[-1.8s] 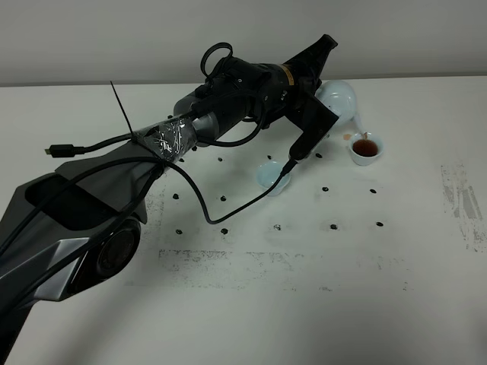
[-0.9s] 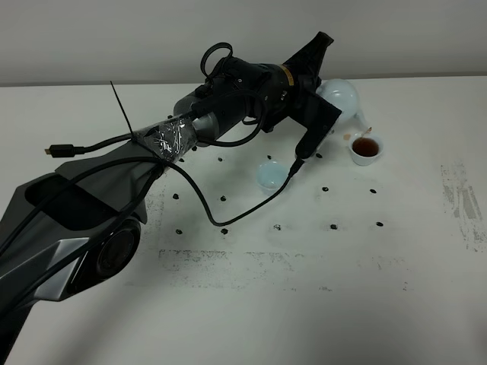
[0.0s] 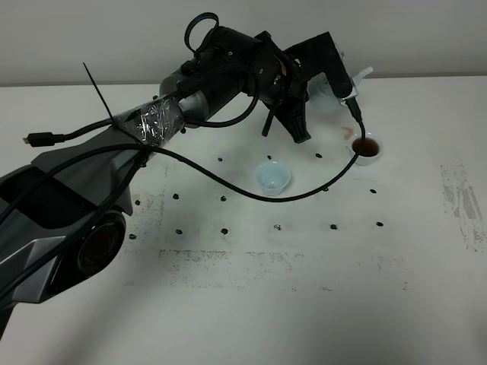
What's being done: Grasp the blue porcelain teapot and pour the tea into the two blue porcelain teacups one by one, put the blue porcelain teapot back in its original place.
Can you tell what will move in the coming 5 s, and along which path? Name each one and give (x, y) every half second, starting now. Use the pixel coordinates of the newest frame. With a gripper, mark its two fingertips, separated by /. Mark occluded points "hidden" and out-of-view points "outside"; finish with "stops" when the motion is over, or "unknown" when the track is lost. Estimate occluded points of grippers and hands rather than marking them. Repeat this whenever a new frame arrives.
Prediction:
pale blue porcelain teapot: (329, 90) (325, 96) (321, 109) (318, 121) (302, 100) (282, 70) (251, 84) (217, 110) (217, 132) (222, 131) (224, 132)
black robot gripper: (302, 96)/(310, 102) (300, 106)/(309, 112) (297, 118)/(306, 123) (294, 130)/(303, 135) (276, 108)/(285, 114) (255, 78)/(264, 84) (222, 88)/(228, 95) (186, 109)/(189, 118) (185, 122)/(186, 131) (191, 120)/(191, 129) (194, 119)/(192, 128)

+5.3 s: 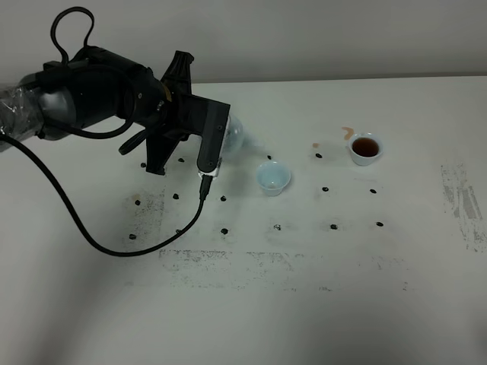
pale blue porcelain teapot: (220, 135) (231, 142) (227, 142) (229, 143) (230, 139) (231, 130) stops
black robot gripper: (192, 120)/(189, 129) (204, 125)/(201, 134) (203, 123)/(199, 132) (207, 124)/(202, 132) (210, 119)/(204, 127) (212, 110)/(206, 119) stops

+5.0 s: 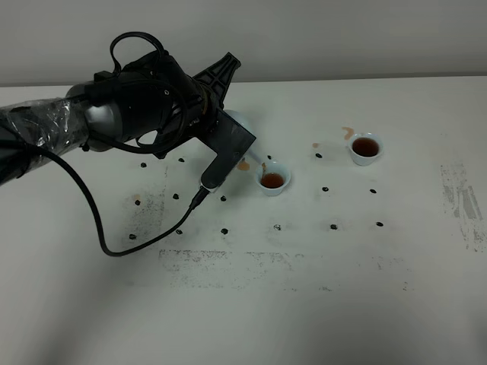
pale blue porcelain teapot: (230, 133) (230, 133) (230, 134) (230, 134) (230, 134) (230, 134) (230, 134) (232, 134) (236, 120) (230, 114) (231, 148)
black robot gripper: (214, 113)/(207, 120) (215, 113)/(208, 120) (216, 113)/(209, 121) (216, 113)/(209, 121) (216, 113)/(209, 121) (216, 113)/(209, 121) (216, 114)/(209, 121) (215, 115)/(209, 123) (211, 110)/(210, 120) (202, 124)/(210, 130) (207, 158)/(216, 164)

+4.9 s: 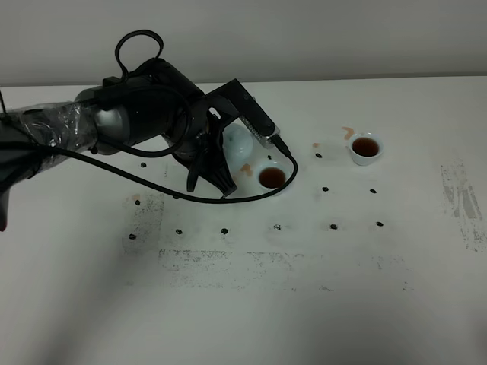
pale blue porcelain teapot: (231, 147) (228, 152) (207, 161) (172, 172) (136, 184) (131, 192) (135, 192) (133, 193) (126, 197) (124, 199) (123, 200)
black robot gripper: (207, 157)/(216, 163) (205, 163)/(214, 168) (184, 173)/(193, 178) (148, 187)/(157, 192) (111, 201)/(121, 205) (107, 210)/(117, 214) (111, 209)/(121, 214) (110, 210)/(120, 215) (102, 217)/(113, 221) (85, 221)/(106, 229) (64, 223)/(97, 238)

